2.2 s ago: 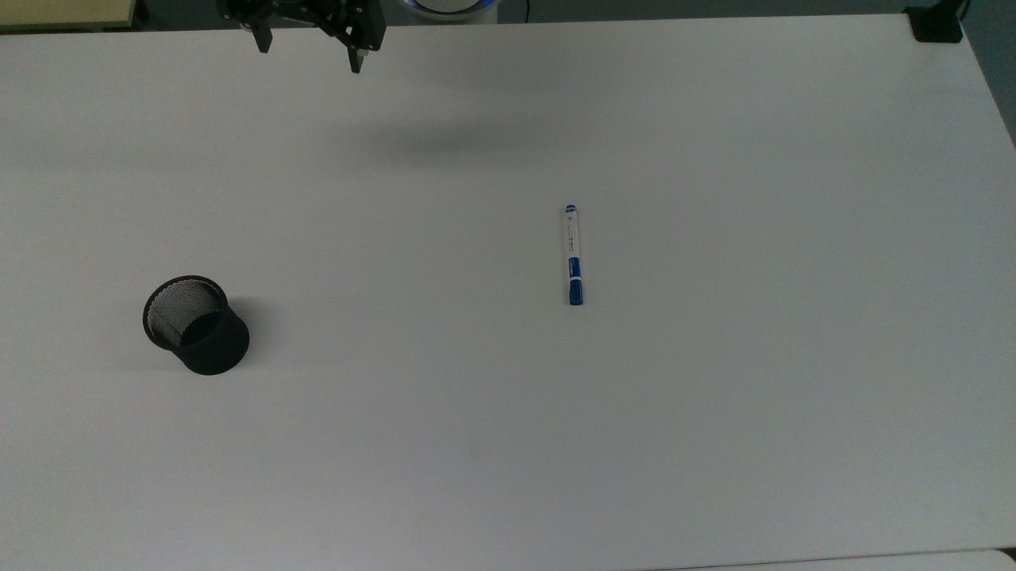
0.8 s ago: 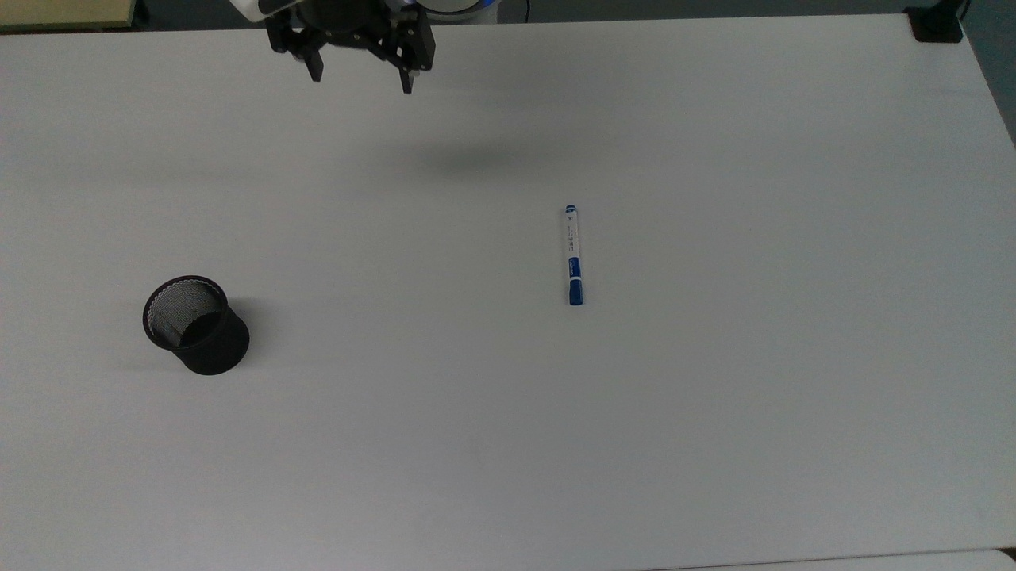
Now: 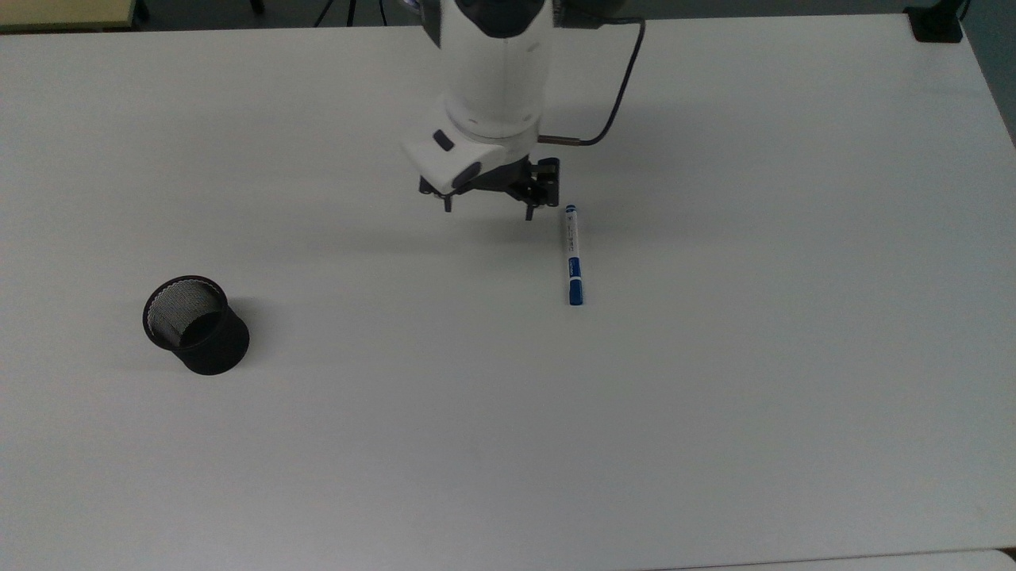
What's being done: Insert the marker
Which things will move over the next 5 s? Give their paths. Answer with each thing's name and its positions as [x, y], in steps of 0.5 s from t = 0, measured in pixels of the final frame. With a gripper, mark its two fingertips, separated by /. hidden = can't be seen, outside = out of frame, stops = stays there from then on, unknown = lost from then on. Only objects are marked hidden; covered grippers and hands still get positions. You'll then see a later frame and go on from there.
blue and white marker: [573, 255] [573, 255] [573, 255] [573, 255] [573, 255] [573, 255] [573, 255] [576, 256] [582, 257] [576, 262] [541, 280]
gripper: [450, 205]/[523, 213] [518, 234]/[579, 238] [546, 251]/[596, 253] [556, 254]/[587, 256] [561, 255]/[589, 257] [562, 261]/[601, 263] [569, 292]/[608, 294] [574, 304]/[600, 306] [581, 305]/[593, 306] [575, 309]/[587, 310] [529, 322]/[542, 323]

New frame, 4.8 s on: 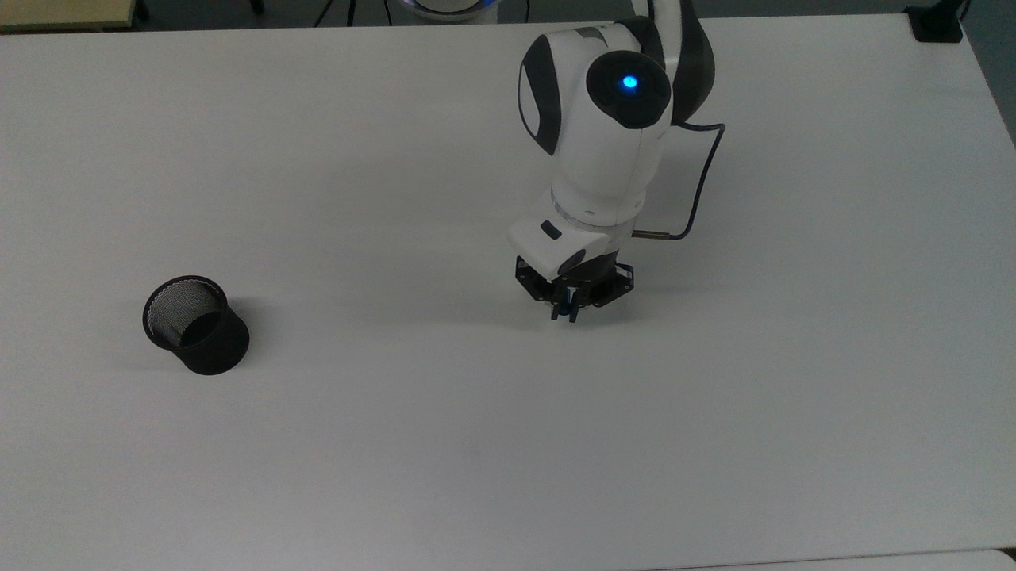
blue and white marker: [568, 270] [471, 291] [327, 294] [182, 286] [114, 284] [110, 301] [148, 310] [202, 317] [195, 327] stops
gripper: [558, 314]/[571, 316] [457, 339]/[472, 342] [285, 327]/[302, 332] [109, 296]/[126, 303] [31, 288]/[45, 296] [42, 307]/[55, 314] [95, 324]/[116, 334] [97, 307]/[169, 339] [142, 278]/[210, 315] [332, 180]/[405, 212] [343, 108]/[424, 125]

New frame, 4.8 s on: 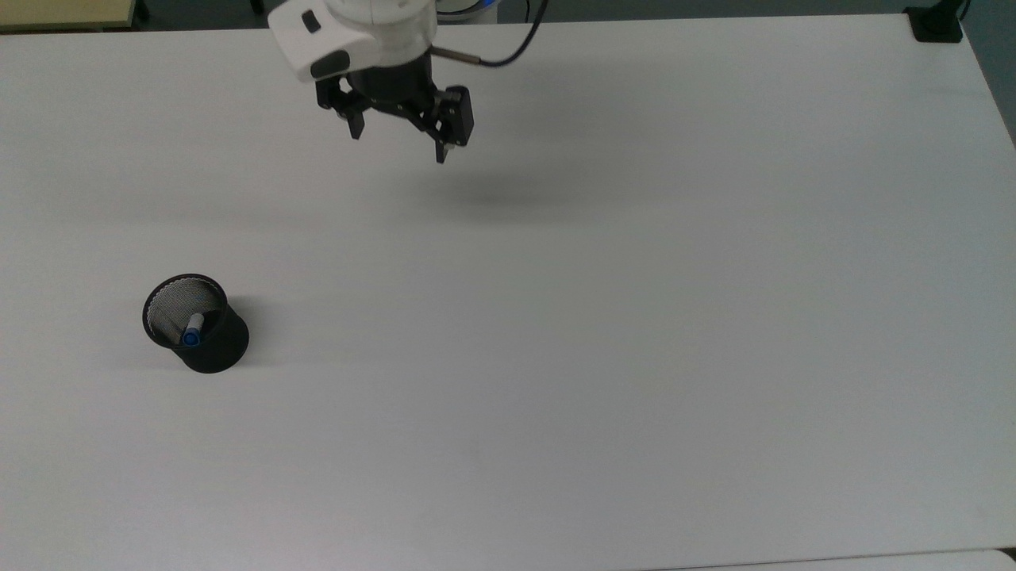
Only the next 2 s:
gripper: [360, 131]/[437, 153] [338, 73]/[419, 89] [314, 46]/[393, 67] [299, 36]/[378, 58] [296, 36]/[376, 56]

